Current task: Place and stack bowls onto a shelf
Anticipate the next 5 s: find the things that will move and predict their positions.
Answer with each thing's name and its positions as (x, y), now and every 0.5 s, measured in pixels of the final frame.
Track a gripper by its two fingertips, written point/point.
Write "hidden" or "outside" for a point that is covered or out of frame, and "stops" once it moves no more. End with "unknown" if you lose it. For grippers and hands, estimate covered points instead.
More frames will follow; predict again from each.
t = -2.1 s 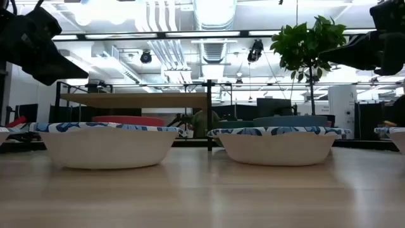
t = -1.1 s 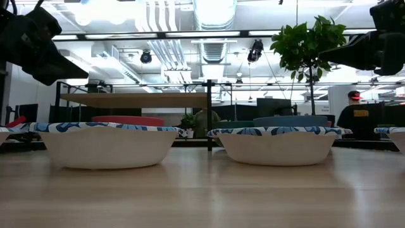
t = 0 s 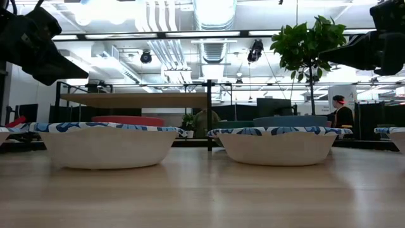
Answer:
white paper bowl with blue pattern: (108, 146) (108, 146) (108, 146) (108, 146) (108, 146) (108, 146) (108, 146) (108, 146) (107, 146) (110, 141) (120, 117)
robot's left gripper: (86, 75)/(86, 75) (87, 73)/(87, 73) (97, 19)/(97, 19) (112, 17)/(112, 17) (122, 43)/(122, 43) (65, 101)/(65, 101) (75, 116)/(75, 116) (80, 122)/(88, 121) (84, 145)/(91, 147) (89, 146)/(89, 146) (109, 103)/(109, 103)
robot's right gripper: (318, 66)/(318, 66) (318, 66)/(318, 65) (318, 57)/(317, 57) (322, 66)/(321, 68) (309, 56)/(308, 58) (303, 34)/(302, 35) (301, 52)/(301, 53) stops

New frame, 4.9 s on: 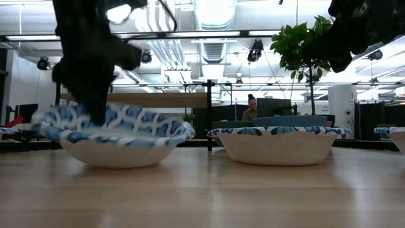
white paper bowl with blue pattern: (115, 134) (143, 50) (142, 60) (132, 67) (124, 75) (126, 85) (128, 87) (127, 87) (121, 87) (116, 87) (115, 87)
robot's left gripper: (102, 121)/(102, 121) (132, 46)/(132, 46) (125, 58)/(125, 58) (108, 68)/(108, 68) (111, 69)/(111, 69) (110, 82)/(112, 81) (115, 77)/(119, 74) (139, 79)/(141, 78) (110, 95)/(111, 95) (96, 91)/(96, 92) (98, 87)/(98, 88)

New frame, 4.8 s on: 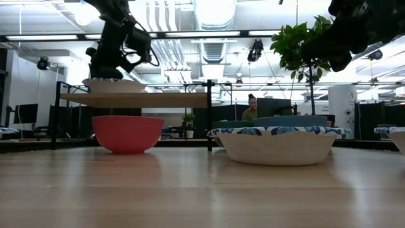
blue plastic bowl: (290, 135) (290, 135) (290, 135) (290, 135) (290, 135) (290, 135) (290, 135) (292, 135) (275, 108) (246, 63) (203, 42)
robot's left gripper: (95, 89)/(95, 90) (112, 79)/(113, 79) (154, 29)/(154, 27) outside outside (139, 11)/(138, 9) (136, 13)/(135, 11) (136, 13)/(136, 11) (137, 13)/(136, 10) (134, 7)/(133, 4) (131, 1)/outside
robot's right gripper: (301, 53)/(301, 54) (301, 53)/(301, 54) (297, 57)/(296, 58) (268, 47)/(268, 48) (282, 65)/(283, 66) (268, 78)/(269, 78) (255, 112)/(264, 111) (257, 132)/(266, 130) (260, 128)/(260, 128) (238, 66)/(238, 66) (185, 6)/(185, 6)

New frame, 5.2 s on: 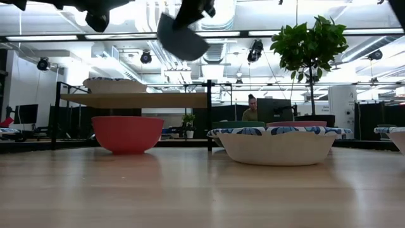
blue plastic bowl: (182, 39) (178, 65) (175, 76) (172, 79) stops
red plastic bowl: (128, 134) (128, 134) (128, 134) (128, 134) (128, 134) (128, 134) (128, 134) (128, 134) (128, 134) (131, 123) (139, 96)
robot's left gripper: outside outside outside outside outside outside (136, 38)/(135, 36) (141, 76)/(140, 74) (135, 103)/(134, 103) (138, 105)/(134, 108) (132, 131)/(129, 135)
robot's right gripper: (174, 29)/(174, 29) (168, 65)/(168, 65) (174, 73)/(174, 73) (172, 74)/(173, 73) (172, 68)/(175, 66) (187, 28)/(188, 31) outside (252, 2)/(250, 4) (287, 19)/(285, 22) (289, 14)/(286, 17) (289, 14)/(286, 17)

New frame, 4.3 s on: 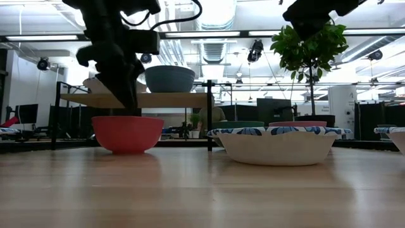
red plastic bowl: (128, 134) (136, 107) (143, 80) (151, 53) (158, 53) (164, 54) (165, 56) (166, 60) stops
robot's left gripper: (136, 108)/(133, 108) (132, 120)/(129, 124) (123, 135)/(123, 135) (136, 39)/(136, 39) (164, 18)/(164, 18) (165, 47)/(165, 47) (166, 50)/(166, 50) (167, 55)/(167, 55) (168, 55)/(167, 54) (168, 54)/(167, 52) (164, 50)/(162, 47)

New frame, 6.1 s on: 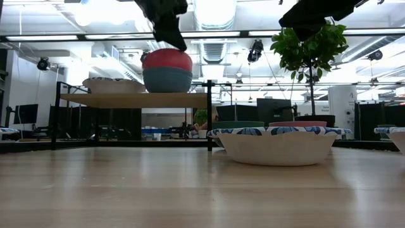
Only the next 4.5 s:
red plastic bowl: (167, 65) (166, 73) (166, 73) (166, 73) (167, 76) stops
robot's left gripper: (184, 48)/(184, 48) (182, 59)/(182, 58) (164, 38)/(164, 37) (153, 52)/(154, 52) (160, 55)/(161, 54) (153, 14)/(153, 12) (131, 20)/(130, 18) (114, 43)/(113, 40) (121, 48)/(120, 45) (127, 49)/(126, 47)
robot's right gripper: (285, 20)/(283, 22) (285, 19)/(283, 22) (285, 19)/(283, 22) (281, 8)/(278, 11) (279, 8)/(276, 11) (257, 35)/(257, 37) (245, 59)/(246, 61) (250, 61)/(251, 63) (288, 100)/(292, 102) (286, 142)/(293, 141)

